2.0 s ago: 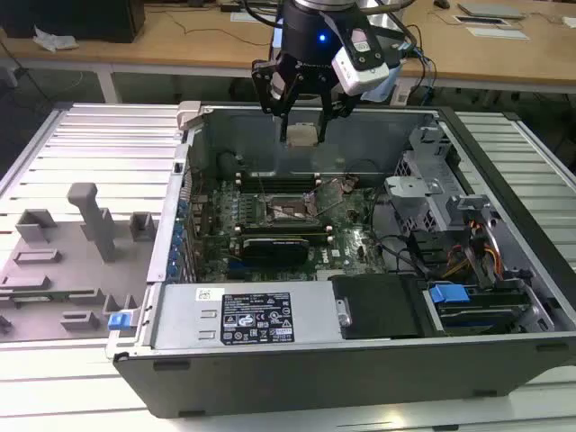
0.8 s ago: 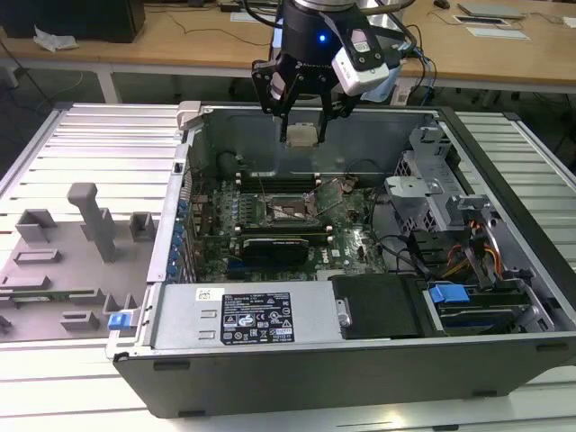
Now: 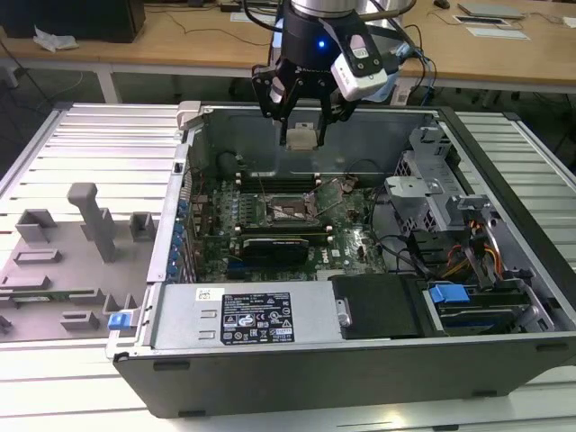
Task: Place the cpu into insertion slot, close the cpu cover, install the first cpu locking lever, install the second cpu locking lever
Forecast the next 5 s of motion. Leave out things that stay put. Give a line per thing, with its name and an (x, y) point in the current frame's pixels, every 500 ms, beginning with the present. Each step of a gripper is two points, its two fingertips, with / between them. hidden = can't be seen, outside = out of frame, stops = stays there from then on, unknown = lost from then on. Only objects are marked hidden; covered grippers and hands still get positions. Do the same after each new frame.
silver square CPU: (301, 139) (301, 141) (301, 142) (301, 145) (301, 148) (300, 151) (300, 154) (299, 158) (299, 161) (298, 164) (298, 168)
gripper: (317, 144)/(286, 142) (316, 145)/(285, 144) (316, 146)/(285, 145) (316, 149)/(285, 147) (316, 150)/(285, 149) (315, 152)/(285, 151) (314, 158)/(284, 157) (314, 161)/(284, 160) (313, 164)/(284, 163) (313, 168)/(283, 166) (312, 172)/(283, 171)

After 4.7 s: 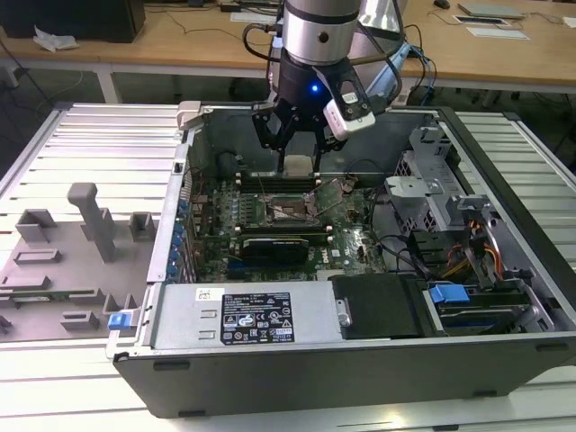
silver square CPU: (298, 166) (298, 169) (298, 173) (298, 175) (298, 176) (299, 177) (299, 178) stops
gripper: (312, 169)/(283, 168) (312, 173)/(283, 172) (312, 177)/(283, 176) (312, 180)/(284, 176) (313, 181)/(285, 176) (314, 183)/(287, 176) (314, 184)/(288, 176) (315, 186)/(290, 175) (315, 188)/(292, 175) stops

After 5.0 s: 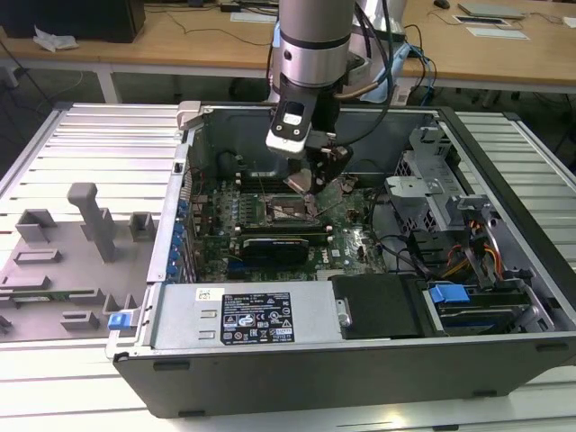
silver square CPU: (301, 182) (301, 183) (302, 184) (303, 185) (305, 187) (306, 189) (304, 193) (303, 196) (300, 199) stops
gripper: (315, 191)/(296, 175) (315, 193)/(298, 176) (314, 195)/(300, 177) (313, 197)/(302, 179) (311, 200)/(305, 180) (310, 202)/(306, 182) (308, 204)/(308, 184) (304, 208)/(306, 188) (302, 211)/(302, 191) (298, 214)/(298, 194) (298, 213)/(296, 194)

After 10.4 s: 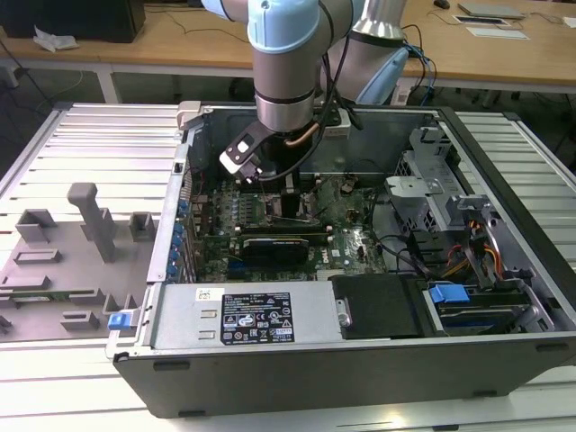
gripper: (289, 217)/(287, 195) (289, 216)/(287, 194) (289, 213)/(287, 197) (288, 207)/(288, 204) (288, 205)/(288, 205) (289, 201)/(289, 200) (290, 194)/(290, 194) stops

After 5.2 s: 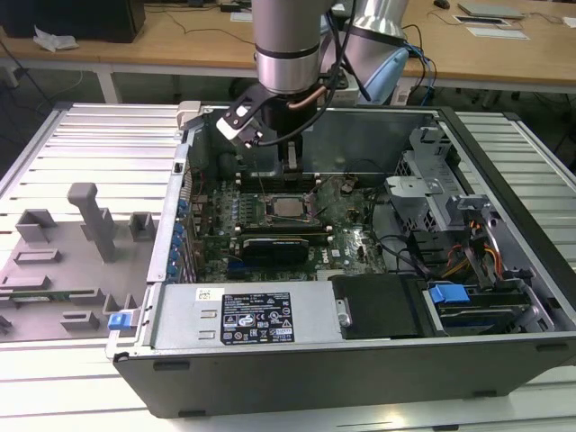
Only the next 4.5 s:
gripper: (290, 188)/(290, 188) (291, 185)/(291, 184) (292, 184)/(292, 184) (297, 185)/(297, 184) (309, 185)/(309, 184) (320, 185)/(320, 184) (330, 185)/(330, 184) (340, 185)/(340, 184) (348, 185)/(348, 185) (347, 190)/(347, 189)

